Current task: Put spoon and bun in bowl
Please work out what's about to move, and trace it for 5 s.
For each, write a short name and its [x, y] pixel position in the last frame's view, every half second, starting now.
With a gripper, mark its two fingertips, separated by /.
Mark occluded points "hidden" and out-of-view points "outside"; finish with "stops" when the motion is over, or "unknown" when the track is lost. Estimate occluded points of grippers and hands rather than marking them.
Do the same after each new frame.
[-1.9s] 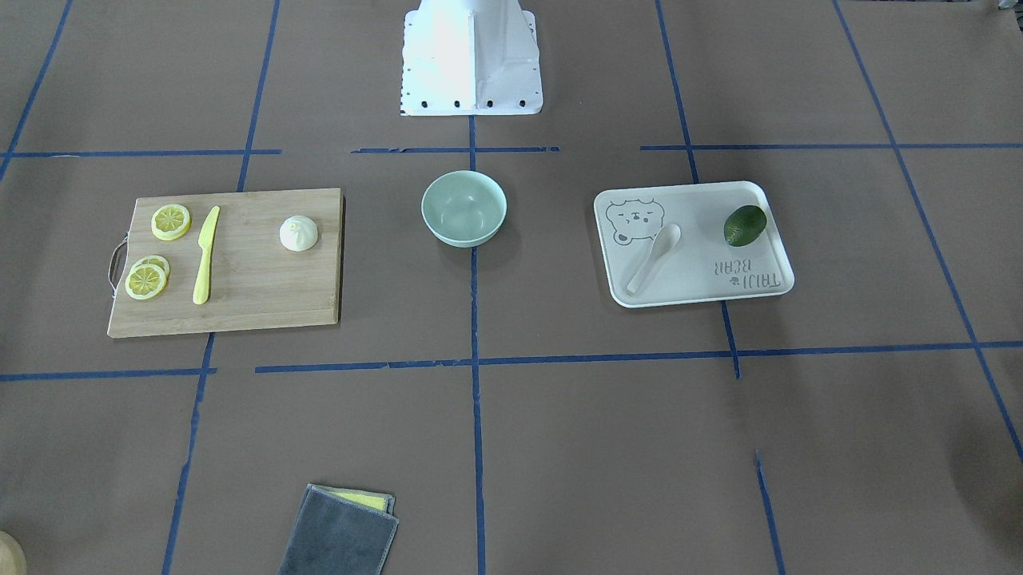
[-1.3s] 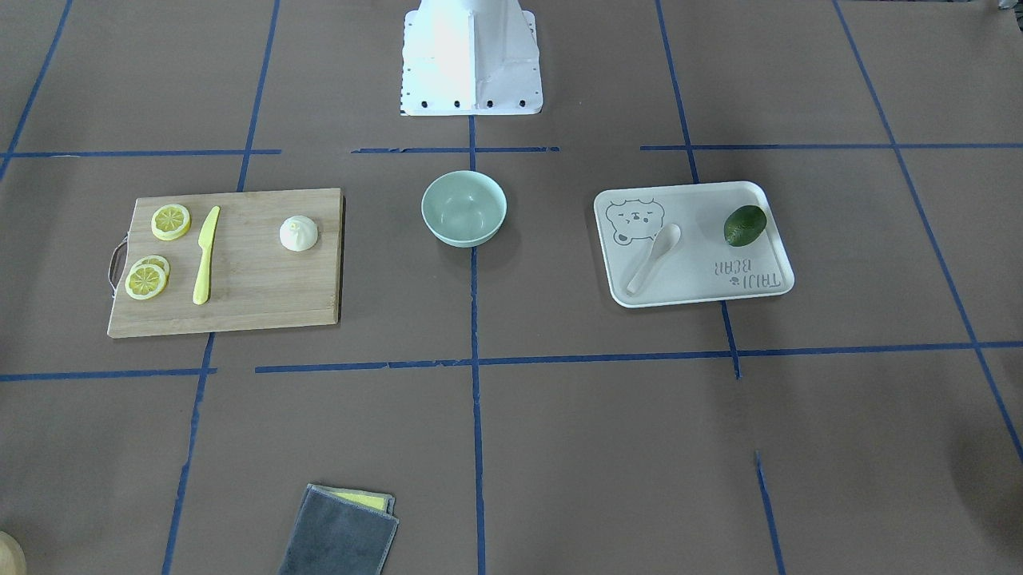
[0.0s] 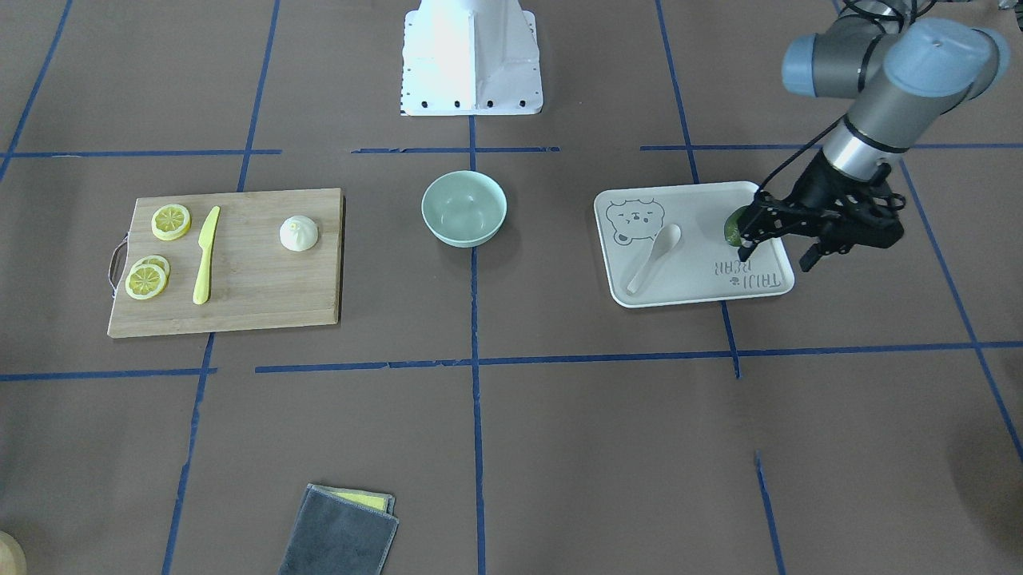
white soup spoon: [655, 256] [655, 256] [655, 256] [654, 256] [654, 258] [660, 257] [667, 256] [652, 255] [617, 255] [583, 254] [560, 253]
robot's left gripper: [803, 267]/[746, 258] [713, 266]/[661, 262] [680, 270]/[631, 266] [668, 269]/[630, 267] [657, 270]/[638, 268] [654, 268]/[644, 267] [660, 257]/[650, 256] [658, 261]/[648, 261] [606, 257]/[597, 259] [571, 256]/[561, 258] [564, 255]/[554, 257]
robot's right gripper: outside outside outside outside outside outside outside [56, 276]/outside [231, 273]/[173, 277] [314, 252]/[259, 256] [324, 241]/[273, 242]

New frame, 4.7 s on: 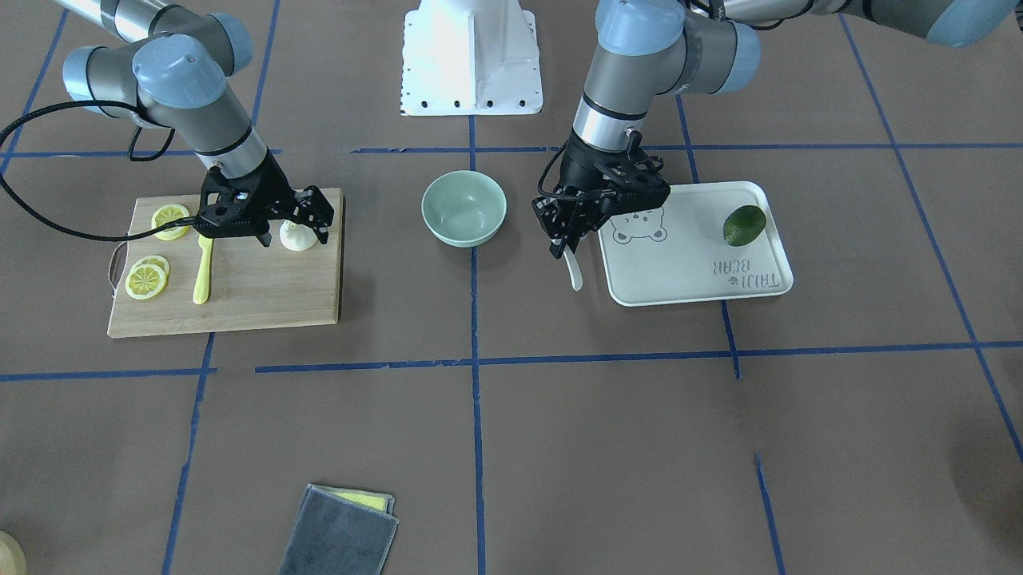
white soup spoon: [567, 254] [554, 253] [540, 252] [520, 247] [490, 235] [480, 230] [470, 225] stops
round white bun: [299, 233] [301, 233] [304, 233] [304, 234] [307, 234] [327, 233] [352, 230] [424, 201] [456, 191] [455, 196] [452, 206]
robot's left gripper: [567, 255]/[558, 257] [562, 255]/[552, 257] [548, 255]/[539, 257] [511, 245]/[502, 247] [488, 231]/[479, 233] [492, 222]/[470, 226] [541, 219]/[486, 221] [661, 250]/[595, 250] [775, 271]/[703, 271] [869, 278]/[792, 275] [989, 275]/[907, 265]
robot's right gripper: [323, 244]/[269, 248] [322, 238]/[275, 238] [310, 238]/[294, 238] [307, 235]/[299, 235] [301, 238]/[296, 239] [303, 240]/[298, 240] [351, 229]/[345, 229] [430, 196]/[424, 197] [468, 189]/[461, 190] [491, 180]/[439, 188] [483, 183]/[426, 191]

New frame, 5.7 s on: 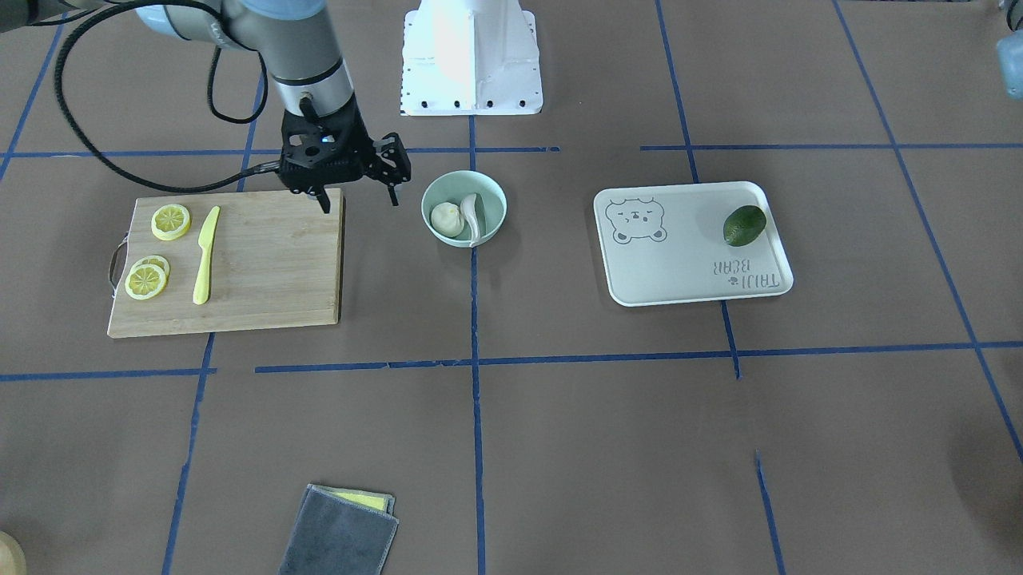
robot's right gripper: [358, 214]/[291, 223] [185, 249]/[108, 262] outside outside outside outside outside outside stops

